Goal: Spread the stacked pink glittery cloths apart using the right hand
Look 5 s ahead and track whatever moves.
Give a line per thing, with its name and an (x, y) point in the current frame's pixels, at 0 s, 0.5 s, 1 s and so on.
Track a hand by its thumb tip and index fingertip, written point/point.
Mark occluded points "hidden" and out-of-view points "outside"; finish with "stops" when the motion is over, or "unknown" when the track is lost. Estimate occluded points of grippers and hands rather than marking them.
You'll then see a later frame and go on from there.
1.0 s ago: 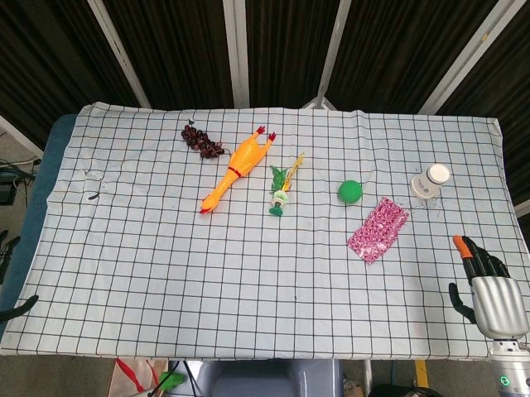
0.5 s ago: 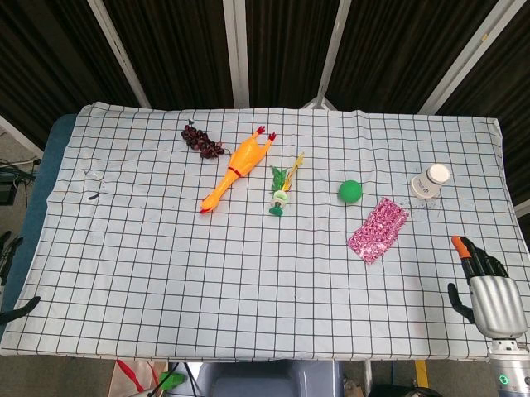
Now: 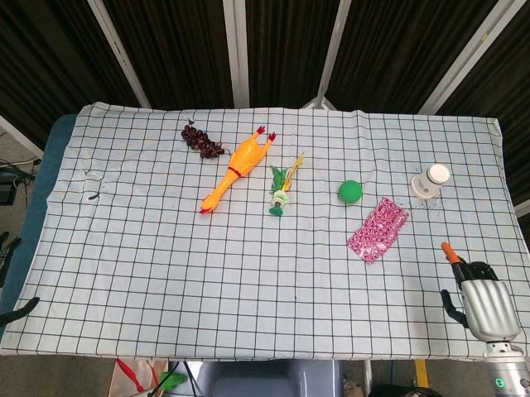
pink glittery cloth: (364, 248) (364, 248) (364, 248) (364, 248) (364, 248) (364, 248) (363, 250) (356, 257) (345, 265) (337, 271) (337, 271)
left robot hand: (38, 299)/(21, 239) (42, 298)/(26, 238) (42, 297)/(25, 238) (42, 294)/(24, 236) (43, 292)/(28, 234) stops
right robot hand: (444, 291)/(444, 244) (422, 285)/(413, 246) (399, 279)/(387, 244) (377, 275)/(364, 243) (371, 272)/(357, 245) (372, 270)/(360, 245) (372, 272)/(361, 249) (365, 278)/(353, 256) (356, 285)/(343, 263) (355, 285)/(340, 261) (379, 268)/(365, 237)

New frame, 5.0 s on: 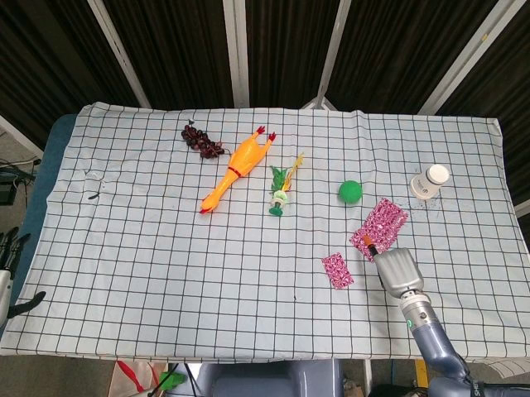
pink glittery cloth: (367, 245) (367, 245) (367, 245) (366, 245) (363, 243) (352, 240) (339, 235) (331, 230) (326, 228) stops
right robot hand: (379, 268)/(365, 237) (382, 270)/(369, 242) (379, 270)/(367, 244) (376, 269)/(364, 244) (371, 268)/(360, 243) (360, 265)/(348, 241) (346, 261)/(335, 237) (337, 256)/(326, 233) (333, 250)/(321, 227) (349, 255)/(338, 223) (375, 266)/(364, 227)

